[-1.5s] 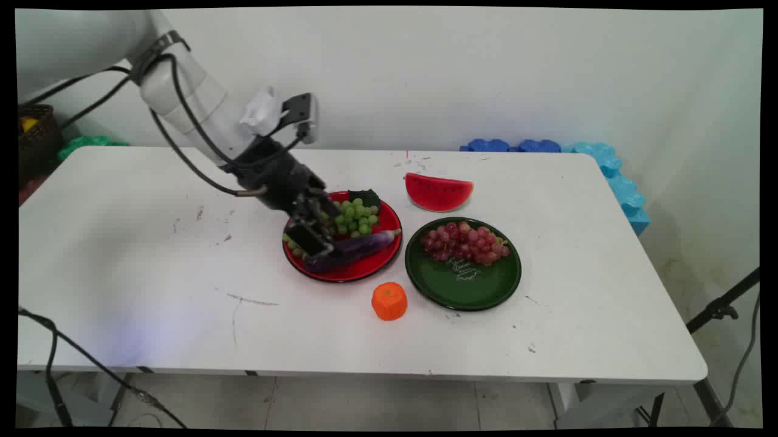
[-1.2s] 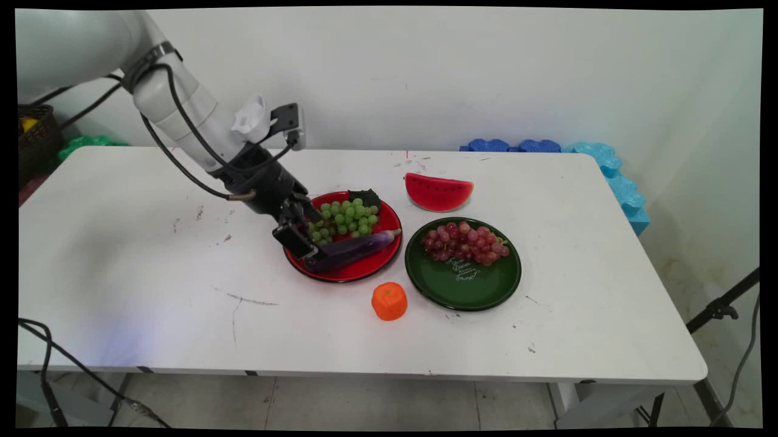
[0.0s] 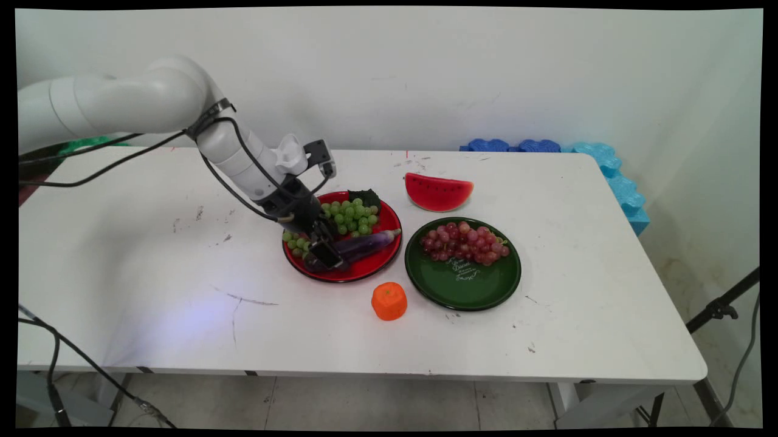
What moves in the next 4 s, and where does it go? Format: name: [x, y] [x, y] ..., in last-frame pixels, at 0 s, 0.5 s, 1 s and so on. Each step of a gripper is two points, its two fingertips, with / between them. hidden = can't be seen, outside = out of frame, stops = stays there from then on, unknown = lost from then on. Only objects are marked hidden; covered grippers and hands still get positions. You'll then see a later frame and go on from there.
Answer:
purple eggplant: [350, 251] [351, 252] [357, 245] [367, 228] [381, 216] [381, 273] [387, 313] [388, 329] [387, 335]
black robot gripper: [336, 266]/[334, 235] [344, 267]/[338, 243] [348, 256]/[342, 239] [356, 239]/[352, 222] [361, 229]/[368, 209] [361, 287]/[366, 264] [367, 328]/[371, 303] [367, 344]/[370, 320] [367, 351]/[370, 325]

